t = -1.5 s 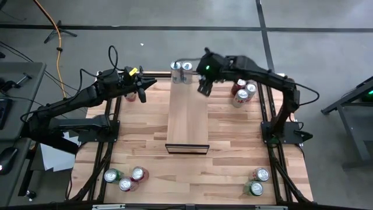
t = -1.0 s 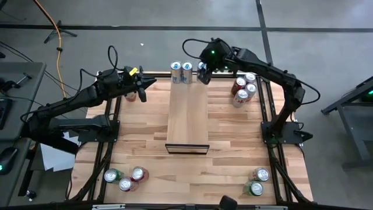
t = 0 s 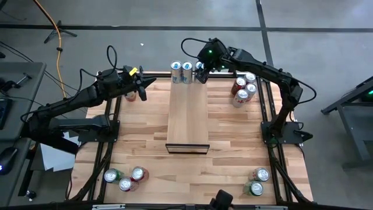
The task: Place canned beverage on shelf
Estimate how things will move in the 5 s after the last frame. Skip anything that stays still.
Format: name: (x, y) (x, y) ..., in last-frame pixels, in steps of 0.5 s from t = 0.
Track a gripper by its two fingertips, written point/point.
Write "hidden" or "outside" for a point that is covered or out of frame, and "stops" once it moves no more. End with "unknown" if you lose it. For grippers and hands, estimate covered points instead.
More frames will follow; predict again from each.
robot's left gripper: (154, 77)/(154, 77) (154, 77)/(154, 77) (154, 77)/(154, 77) (154, 77)/(154, 77) (158, 82)/(158, 82) (158, 84)/(158, 84) (158, 84)/(158, 84) (158, 84)/(158, 84) (158, 83)/(158, 83) (158, 82)/(158, 83) (152, 83)/(149, 94)
robot's right gripper: (196, 70)/(201, 63) (196, 70)/(201, 62) (197, 67)/(202, 59) (210, 75)/(215, 67) (209, 75)/(209, 75) (207, 71)/(207, 71) (206, 71)/(206, 71) (207, 76)/(207, 76) (209, 91)/(209, 91) stops

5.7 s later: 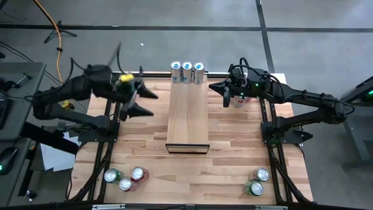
dark red soda can: (140, 174) (140, 174) (140, 174) hidden hidden hidden hidden hidden (160, 104) (168, 101) (176, 97)
robot's left gripper: (158, 100)/(154, 113) (127, 145)/(136, 156) (130, 161)/(141, 173) (131, 165)/(141, 177) (133, 167)/(143, 178) (134, 169)/(141, 177) (135, 169)/(140, 176) (138, 143)/(143, 148) (151, 98)/(155, 104) (170, 86)/(173, 94) (172, 89)/(173, 97)
robot's right gripper: (209, 86)/(209, 86) (212, 93)/(212, 93) (212, 93)/(212, 93) (212, 93)/(212, 93) (212, 94)/(212, 94) (212, 94)/(212, 94) (213, 93)/(213, 93) (213, 94)/(213, 94) (212, 94)/(212, 94) (208, 90)/(208, 90) (208, 89)/(208, 89)

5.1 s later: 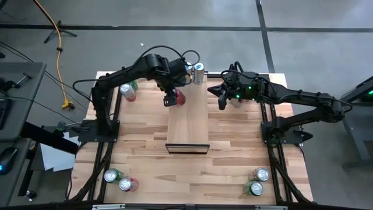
robot's left gripper: (172, 89)/(174, 98) (173, 89)/(175, 99) (172, 84)/(174, 96) (164, 74)/(169, 85) (159, 89)/(163, 100) (165, 95)/(170, 106) (171, 93)/(173, 105) (179, 93)/(179, 105) (179, 93)/(180, 101) (174, 87)/(178, 94) (173, 88)/(179, 93)

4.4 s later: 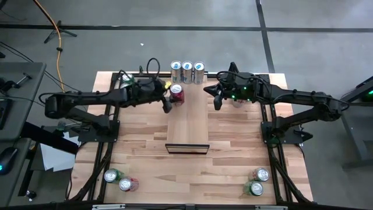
dark red soda can: (177, 95) (178, 94) (178, 94) (178, 94) (178, 94) (178, 94) (179, 95) (180, 96) (181, 93) (178, 88) (178, 87)
robot's left gripper: (175, 87)/(179, 94) (173, 88)/(178, 94) (175, 86)/(181, 93) (174, 83)/(182, 93) (172, 77)/(175, 89) (178, 83)/(176, 94) (182, 89)/(179, 100) (182, 87)/(182, 94) (181, 85)/(184, 92) (174, 80)/(181, 85) (175, 80)/(183, 86)

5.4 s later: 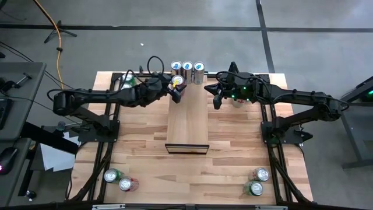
robot's left gripper: (175, 76)/(184, 84) (165, 63)/(173, 74) (156, 80)/(156, 80) (153, 78)/(153, 78) (153, 77)/(153, 77) (153, 77)/(153, 77) (161, 84)/(161, 84) (161, 86)/(161, 86) stops
robot's right gripper: (205, 87)/(205, 87) (202, 87)/(202, 87) (182, 96)/(182, 96) (181, 91)/(181, 91) (182, 86)/(182, 86) (196, 87)/(196, 87) (220, 81)/(220, 81) (220, 80)/(220, 80) (220, 81)/(220, 81) (221, 77)/(222, 77) (231, 79)/(242, 76)

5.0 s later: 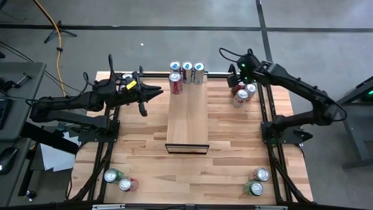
dark red soda can: (238, 87) (238, 87) (236, 87) (232, 88) (231, 88) (231, 88) (231, 88) (232, 88) (228, 91) (218, 98) (208, 105)
robot's left gripper: (162, 89)/(162, 89) (162, 89)/(162, 89) (162, 89)/(162, 89) (162, 89)/(162, 89) (162, 89)/(162, 89) (162, 89)/(162, 89) (162, 89)/(162, 89) (162, 89)/(162, 89) (162, 89)/(162, 89) (160, 82)/(162, 86) (174, 86)/(175, 98)
robot's right gripper: (231, 79)/(242, 76) (234, 82)/(246, 81) (231, 87)/(243, 87) (224, 92)/(235, 91) (225, 84)/(235, 79) (232, 87)/(238, 77) (231, 89)/(236, 79) (229, 90)/(236, 81) (233, 91)/(238, 84) (231, 94)/(236, 87) (220, 109)/(225, 101)

